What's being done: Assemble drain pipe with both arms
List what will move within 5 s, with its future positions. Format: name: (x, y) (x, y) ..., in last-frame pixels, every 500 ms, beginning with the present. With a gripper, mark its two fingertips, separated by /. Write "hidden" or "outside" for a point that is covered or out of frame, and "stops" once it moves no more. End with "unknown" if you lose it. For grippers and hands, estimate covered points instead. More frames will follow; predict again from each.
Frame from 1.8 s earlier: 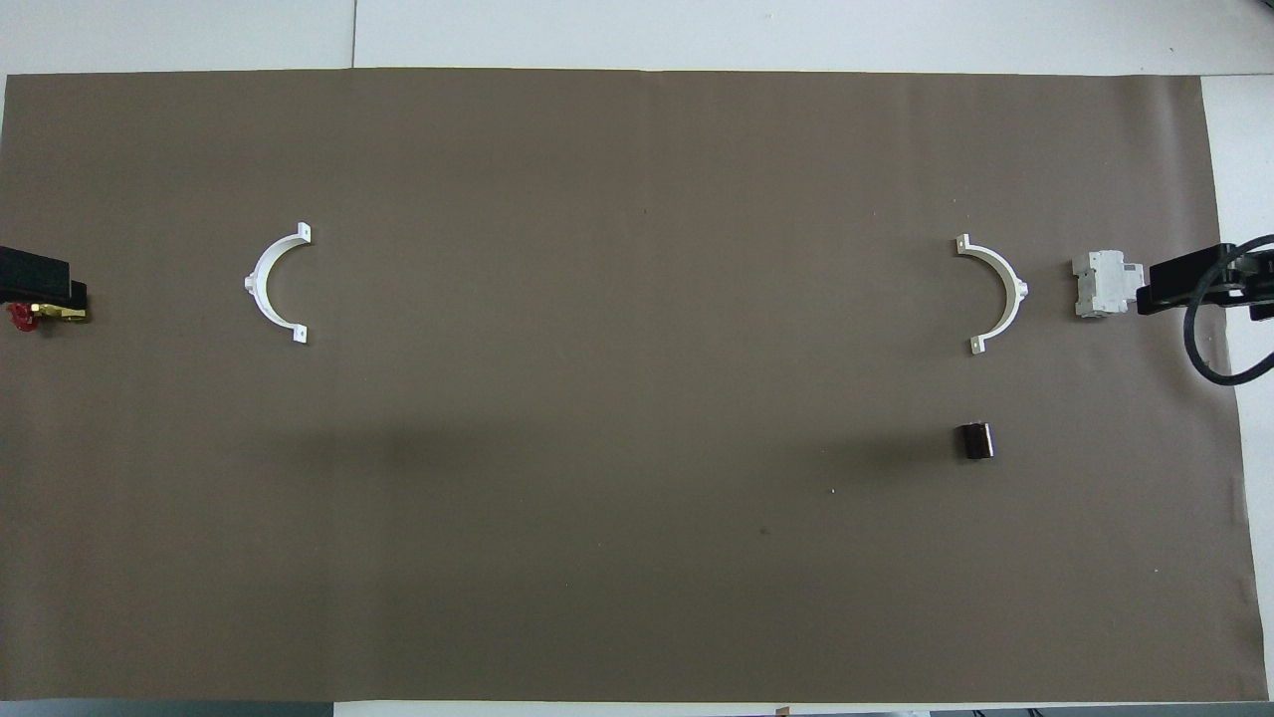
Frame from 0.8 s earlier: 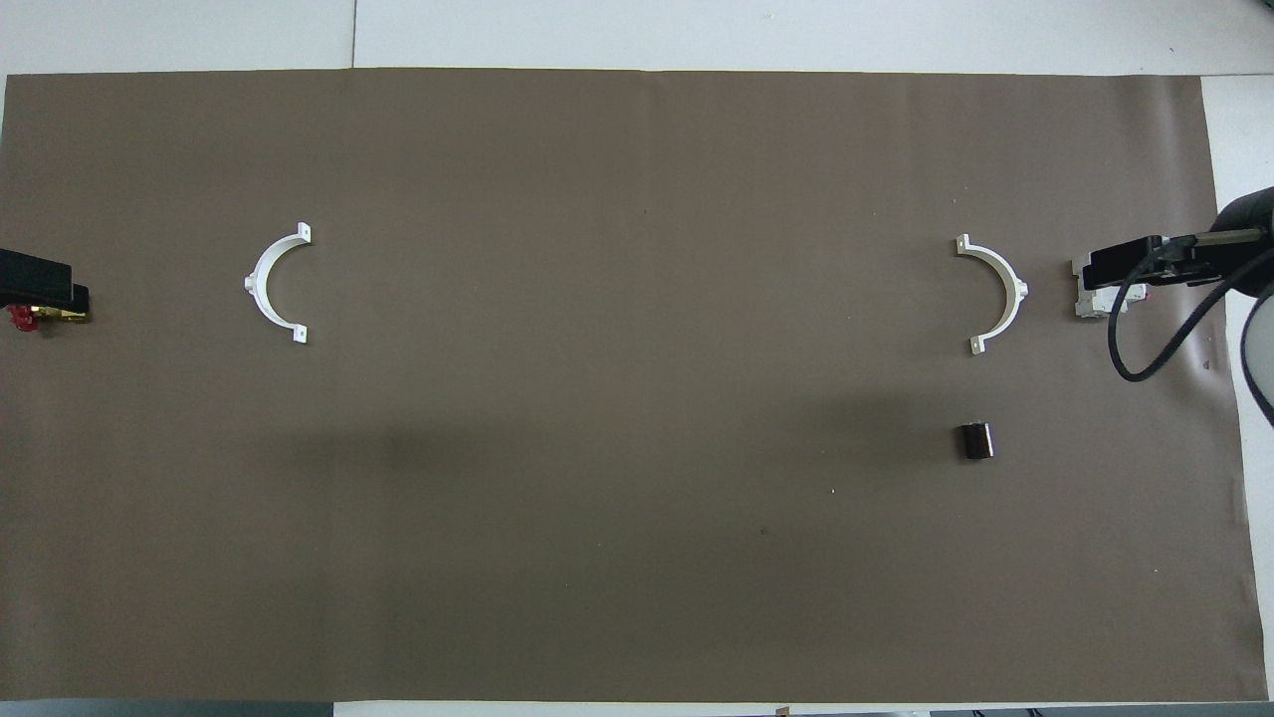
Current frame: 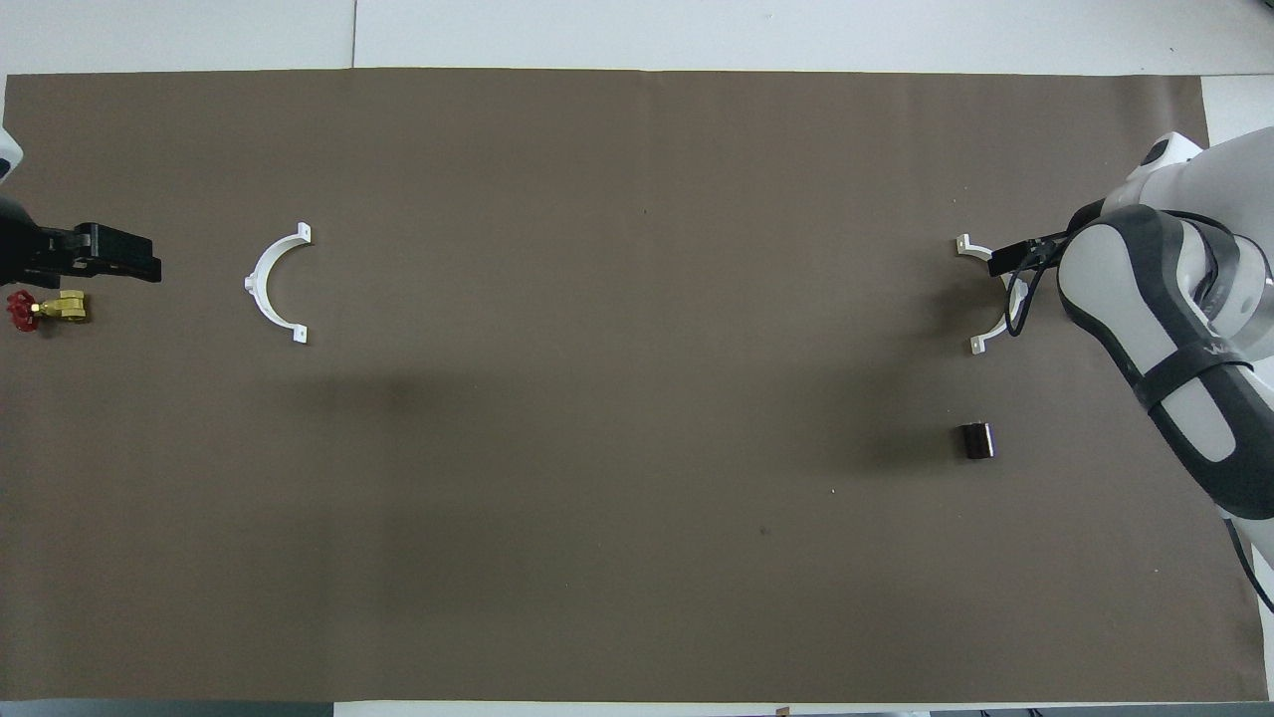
white half-ring pipe clamp: (279, 283) (279, 283) (279, 283) (278, 282) (270, 276) (261, 264) (289, 262) (369, 267) stops
white half-ring pipe clamp: (993, 293) (993, 293) (993, 293) (993, 293) (990, 294) (977, 287) (943, 260) (788, 255) (634, 280) (614, 296) (608, 304)
robot's left gripper: (145, 269)/(48, 276) (235, 265)/(156, 270) (274, 268)/(203, 273) (268, 283)/(230, 286) (256, 279)/(241, 280) (226, 267)/(210, 268) (274, 263)/(257, 265) (353, 273)/(337, 276) stops
robot's right gripper: (1059, 256)/(995, 267) (1034, 267)/(980, 280) (1028, 279)/(981, 292) (1031, 280)/(991, 291) (1023, 283)/(997, 290) (1009, 283)/(995, 286) (971, 242)/(955, 246) (823, 246)/(806, 247) (651, 283)/(635, 283) (642, 291)/(627, 292) (627, 309)/(612, 310)

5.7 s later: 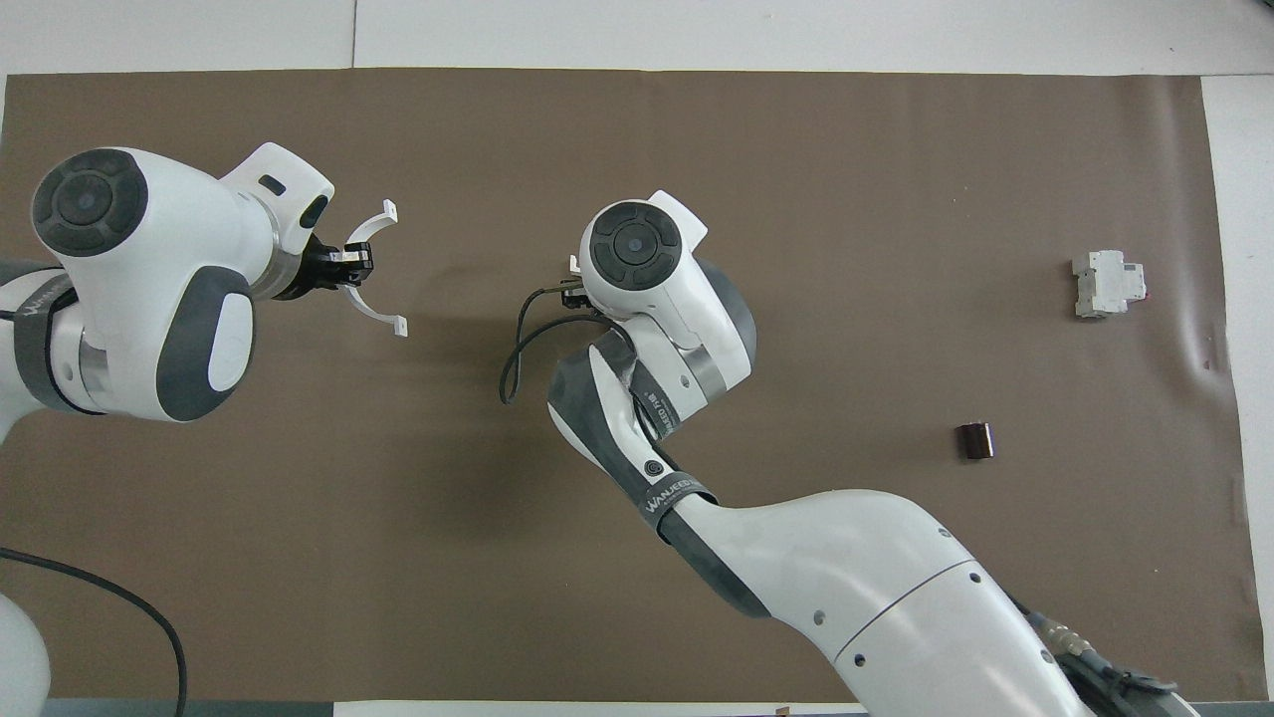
white half-ring pipe clamp: (372, 269) (407, 267) (480, 273) (524, 285) (532, 299) (537, 308) stops
robot's left gripper: (351, 274)/(335, 277) (370, 268)/(353, 270) (473, 273)/(458, 275) (513, 293)/(498, 294) (517, 300)/(502, 300) (519, 307)/(504, 308) (521, 311)/(506, 312) (522, 311)/(506, 311) (522, 310)/(507, 311) (523, 310)/(508, 310) (543, 325)/(509, 325)
robot's right gripper: (651, 292)/(599, 296) (870, 210)/(788, 217) (1123, 237)/(1022, 238) (1139, 297)/(1041, 298) (1157, 307)/(1061, 307) (1167, 314)/(1070, 315) (1175, 337)/(1077, 338) (1180, 340)/(1083, 340) (1189, 341)/(1091, 340) stops

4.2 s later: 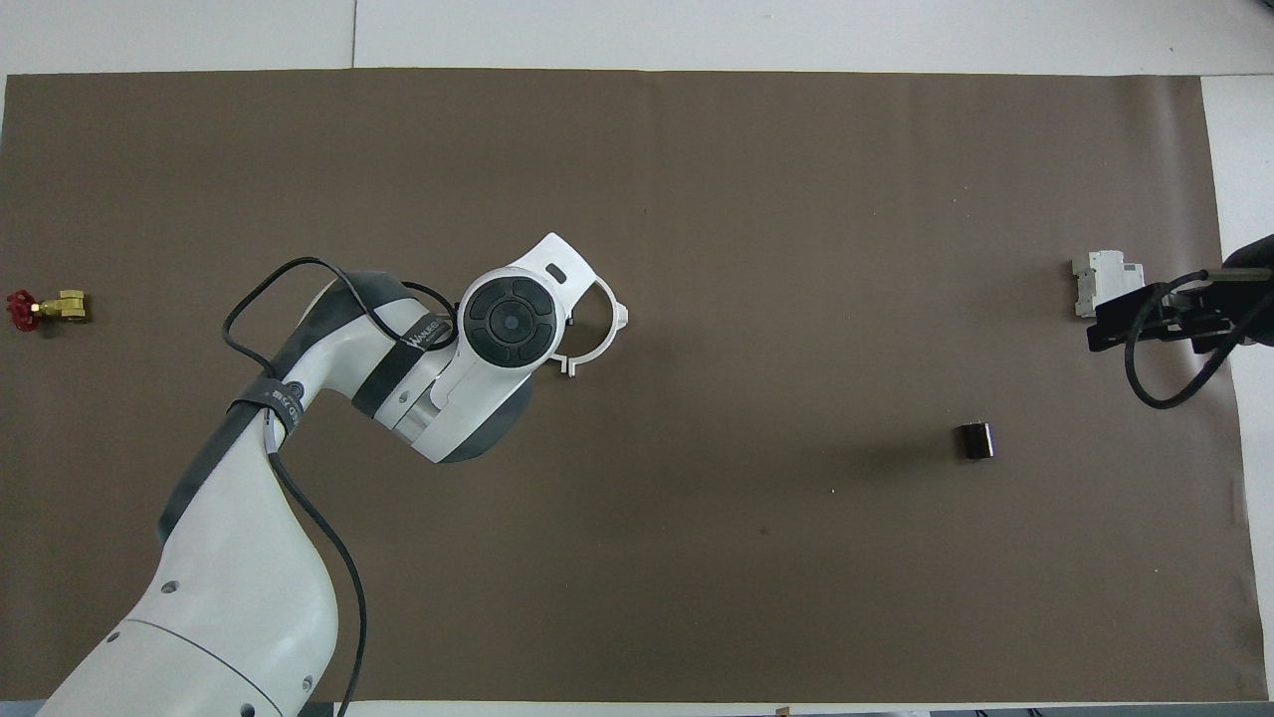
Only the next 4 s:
robot's left gripper: (522, 310)/(507, 310) (523, 310)/(508, 310) (559, 328)/(497, 327) (521, 292)/(449, 298) (379, 249)/(303, 264) (225, 260)/(135, 274) (96, 287)/outside (65, 304)/outside (69, 308)/outside

